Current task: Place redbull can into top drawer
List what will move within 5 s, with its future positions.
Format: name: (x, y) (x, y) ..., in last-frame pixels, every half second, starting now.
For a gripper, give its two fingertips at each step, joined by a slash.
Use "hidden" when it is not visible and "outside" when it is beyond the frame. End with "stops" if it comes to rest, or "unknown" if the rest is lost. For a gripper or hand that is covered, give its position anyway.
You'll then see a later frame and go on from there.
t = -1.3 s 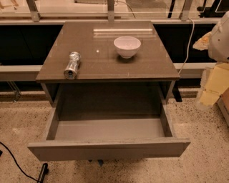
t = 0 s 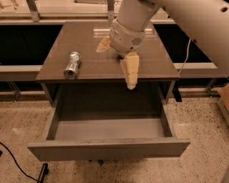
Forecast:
crushed silver Red Bull can: (73, 65) (73, 65) (73, 65) (73, 65) (73, 65) (73, 65) (73, 65) (71, 66) (71, 62) (77, 62) (83, 67)
robot gripper with yellow fingers: (97, 51)/(131, 88) (93, 42)/(128, 76) (85, 38)/(123, 69) (76, 35)/(116, 63) (67, 32)/(109, 56) (64, 45)/(104, 63) (61, 58)/(98, 70) (63, 63)/(82, 69) (65, 60)/(79, 63) (71, 59)/(87, 64) (77, 63)/(92, 69)

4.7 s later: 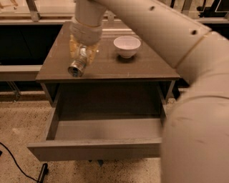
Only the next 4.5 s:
crushed silver Red Bull can: (79, 62) (85, 70) (90, 78) (92, 90) (95, 102) (97, 110) (97, 110) (97, 110) (94, 104) (94, 104)
robot gripper with yellow fingers: (73, 59)/(89, 64) (79, 65)/(94, 72) (84, 72)/(98, 80) (88, 84)/(101, 92) (92, 95)/(103, 103) (95, 103)/(105, 111) (96, 104)/(105, 112) (94, 102)/(104, 111) (84, 90)/(117, 119) (84, 90)/(117, 119)

